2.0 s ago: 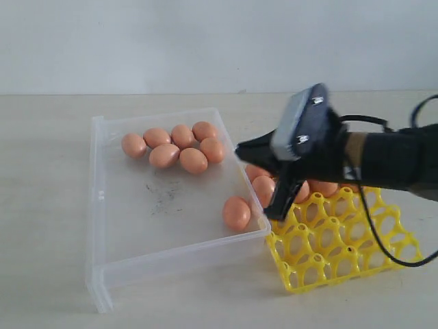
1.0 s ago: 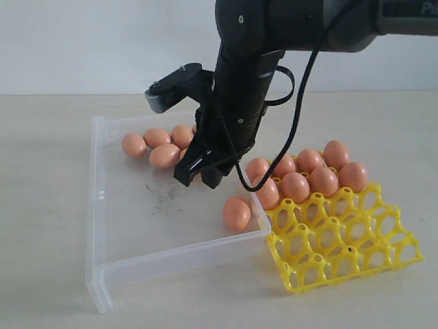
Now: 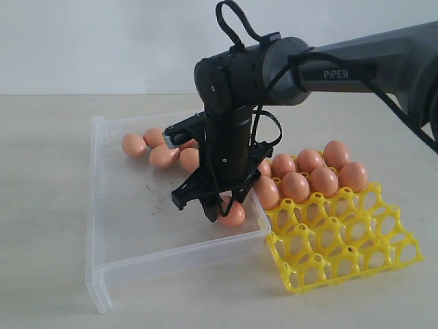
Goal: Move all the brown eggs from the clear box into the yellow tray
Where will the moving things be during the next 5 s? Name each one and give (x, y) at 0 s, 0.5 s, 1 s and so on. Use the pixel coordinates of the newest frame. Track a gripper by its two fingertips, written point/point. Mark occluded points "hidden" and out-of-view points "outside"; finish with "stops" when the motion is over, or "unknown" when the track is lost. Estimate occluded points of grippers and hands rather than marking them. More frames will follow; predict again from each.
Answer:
brown egg: (230, 212) (228, 211) (246, 210) (263, 210) (281, 209) (278, 203) (276, 204) (276, 210) (277, 212) (283, 219) (281, 213)
robot's right gripper: (211, 217)/(236, 201) (213, 220)/(232, 205) (176, 142)/(198, 131) (299, 182)/(327, 177) (269, 215)/(295, 206) (267, 207)/(293, 198) (263, 207)/(289, 200) (267, 215)/(293, 207) (266, 212)/(298, 202) (264, 188)/(295, 179) (281, 227)/(281, 227)

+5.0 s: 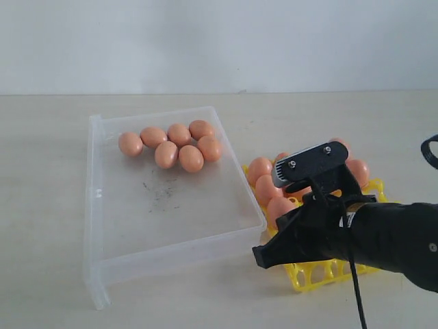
robot's right gripper: (281, 227)/(281, 227) (284, 243)/(284, 243) (279, 189)/(279, 189) (285, 210)/(285, 210) (289, 232)/(289, 232) (288, 154)/(288, 154) (206, 144)/(206, 144) (242, 132)/(242, 132) (243, 122)/(243, 122) (217, 125)/(217, 124) (215, 35)/(215, 35)

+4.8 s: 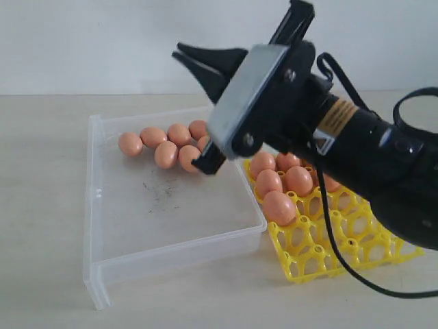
brown egg: (191, 158) (191, 158) (190, 158) (186, 151) (185, 142) (191, 145) hidden hidden (155, 15) (169, 146) hidden
brown egg: (166, 155) (166, 155) (165, 155) (158, 153) (156, 158) (157, 176) (140, 192) (167, 191) (177, 207) (151, 223) (161, 217)
robot's right gripper: (181, 50)/(181, 49) (181, 103)/(183, 102) (183, 151)/(203, 138) (179, 167)/(196, 157) (157, 129)/(176, 122) (169, 157)/(180, 138) (136, 83)/(153, 66) (134, 37)/(158, 29) (141, 23)/(162, 8) (157, 139)/(160, 115) (116, 143)/(130, 123)

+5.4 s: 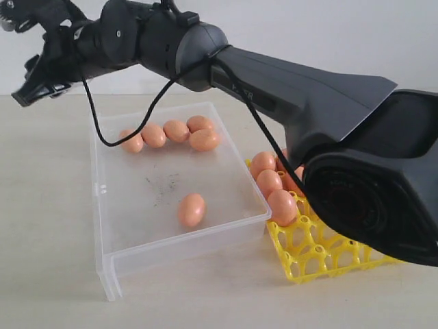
brown egg: hidden hidden hidden hidden (174, 104) (223, 130) (284, 163) (320, 185) (321, 190) (317, 195) (315, 197)
brown egg: (192, 210) (214, 219) (224, 220) (230, 219) (237, 218) (240, 216) stops
robot's right gripper: (31, 77)/(54, 60) outside outside (121, 82)/(140, 65) (147, 102)/(171, 86) (251, 122)/(280, 115) (317, 182)/(344, 180) (295, 177)/(320, 167) (298, 190)/(322, 179) (296, 196)/(320, 187) (289, 195)/(313, 187)

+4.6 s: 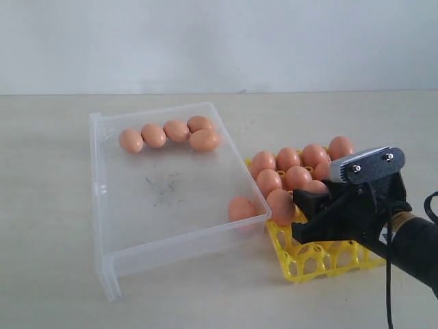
brown egg: (281, 207) (279, 207) (277, 207) (276, 208) (276, 208) hidden (278, 200) (279, 202) (279, 202) (295, 204) hidden
brown egg: (315, 195) (314, 197) (313, 199) (312, 200) hidden hidden (315, 199) (315, 199) (315, 199) (329, 198) hidden
yellow egg tray: (332, 217) (331, 218) (331, 218) (331, 219) (331, 219) (331, 216) (332, 212) (332, 212) (332, 212) (347, 210) (356, 209)
robot's right gripper: (295, 197)/(319, 188) (289, 196)/(313, 188) (286, 198)/(317, 186) (306, 189)/(307, 188) (276, 197)/(277, 197) (265, 198)/(265, 198) (263, 159)/(264, 159) (257, 63)/(258, 63) (261, 175)/(262, 174) (269, 180)/(270, 180) (269, 182)/(270, 182)

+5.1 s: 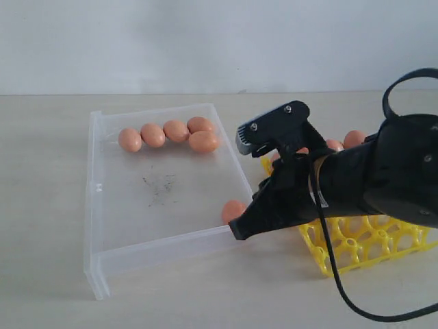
brown egg: (236, 216) (232, 212) (227, 208) (222, 204) (224, 199) (224, 199) (224, 199) (224, 199) (224, 199) (228, 202) (223, 193)
clear plastic box: (168, 191) (166, 189) (163, 186) (161, 183) (161, 183) (161, 183) (161, 183) (161, 183) (161, 183) (170, 183) (174, 182)
yellow egg tray: (357, 209) (361, 207) (365, 206) (370, 204) stops
robot's right gripper: (260, 198)/(261, 197) (254, 222)/(255, 222) (274, 221)/(274, 221) (303, 203)/(303, 203) (254, 157)/(254, 157) (244, 152)/(246, 151) (188, 118)/(189, 116) (204, 188)/(229, 173) (204, 186)/(228, 175) (204, 207)/(235, 193) (208, 200)/(228, 188)

